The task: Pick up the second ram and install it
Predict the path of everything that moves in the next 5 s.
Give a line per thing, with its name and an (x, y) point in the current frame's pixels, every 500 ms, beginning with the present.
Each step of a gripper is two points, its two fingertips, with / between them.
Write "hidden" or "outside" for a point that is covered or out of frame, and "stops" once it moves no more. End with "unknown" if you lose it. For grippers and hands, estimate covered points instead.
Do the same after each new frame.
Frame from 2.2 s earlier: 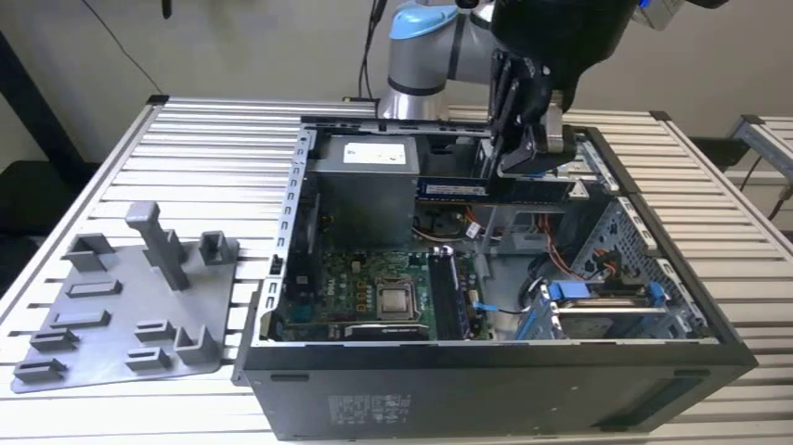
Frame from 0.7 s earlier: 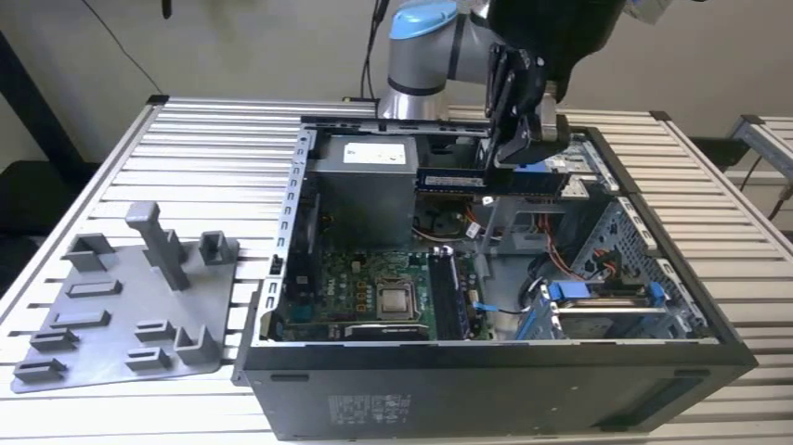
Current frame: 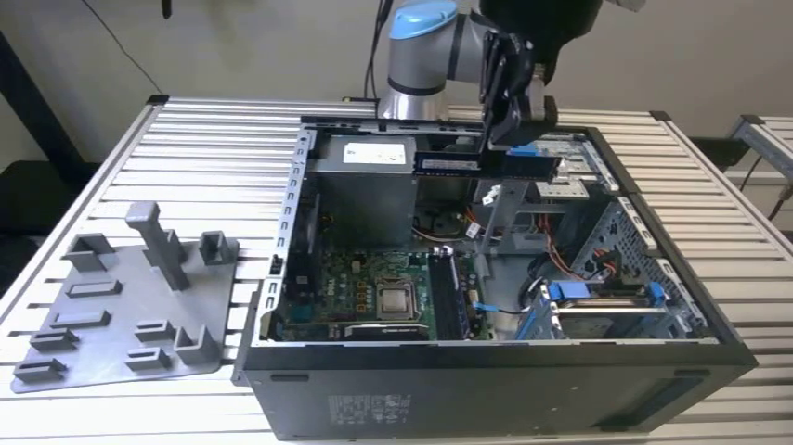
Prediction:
RAM stick: (486, 166) (483, 155) (479, 145) (477, 137) (475, 131) stops
gripper: (488, 159)/(488, 162) (484, 148)/(484, 150) (480, 138)/(481, 140) (477, 131)/(478, 133) (475, 124)/(476, 127) (473, 118)/(474, 121) stops

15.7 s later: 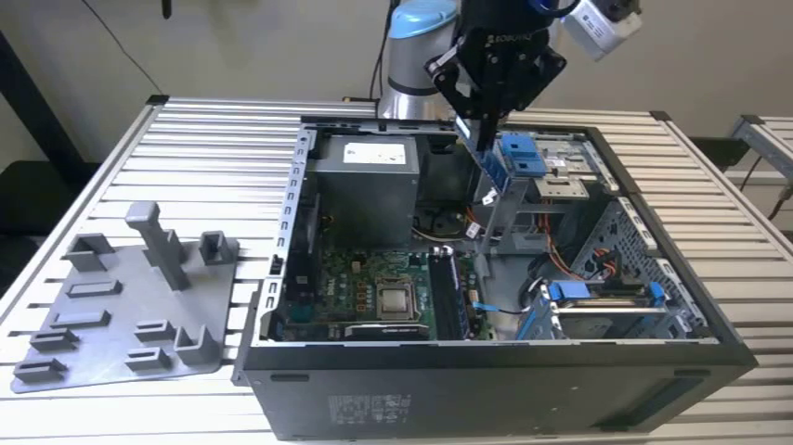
RAM stick: (482, 152) (481, 155) (480, 157) (480, 159) (478, 162) (478, 166) (480, 172) (482, 182) (478, 191) (474, 199) (473, 205)
gripper: (482, 142)/(478, 142) (482, 144)/(478, 145) (481, 147)/(478, 148) (479, 150)/(475, 150) (477, 152)/(473, 152) (477, 154)/(473, 154) (478, 161)/(475, 161) (480, 171)/(477, 171) (480, 180)/(476, 180) (475, 186)/(471, 186) (474, 188)/(470, 188)

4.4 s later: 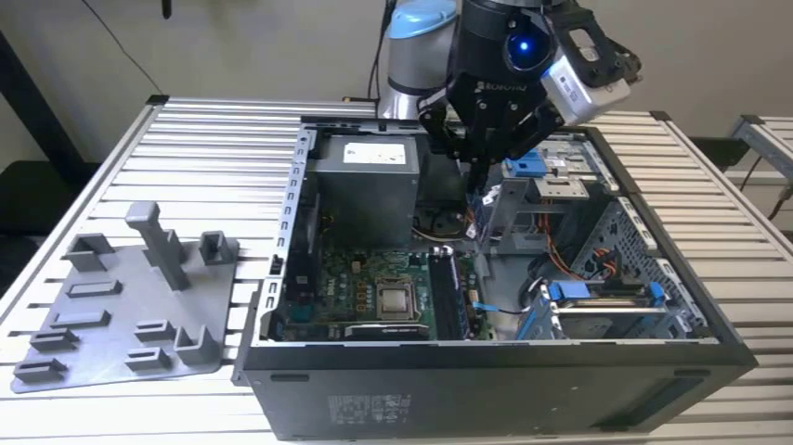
RAM stick: (475, 198) (473, 204) (471, 209) (470, 215) (467, 221) (465, 227) (462, 233) (459, 239) (457, 247) (455, 255) (453, 260)
gripper: (475, 185)/(472, 185) (474, 188)/(470, 188) (473, 190)/(469, 190) (471, 197)/(467, 197) (468, 203)/(464, 203) (462, 209)/(459, 209) (460, 215)/(456, 215) (458, 222)/(455, 222) (457, 229)/(453, 229) (455, 237)/(452, 237) (454, 244)/(451, 244)

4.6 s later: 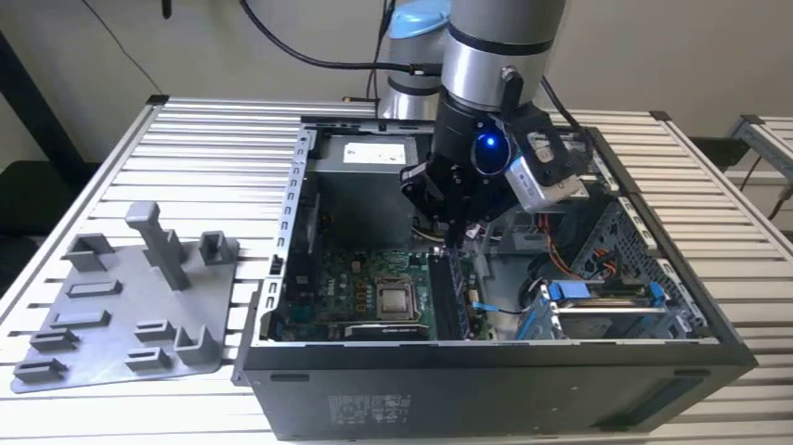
RAM stick: (455, 256) (452, 261) (451, 265) (449, 270) (448, 275) (447, 281) (447, 286) (446, 290) stops
gripper: (455, 239)/(452, 239) (454, 245)/(451, 245) (453, 250)/(450, 250) (452, 255)/(448, 255) (450, 260)/(447, 260) (449, 265)/(446, 265) (448, 270)/(445, 270) (447, 274)/(444, 274) stops

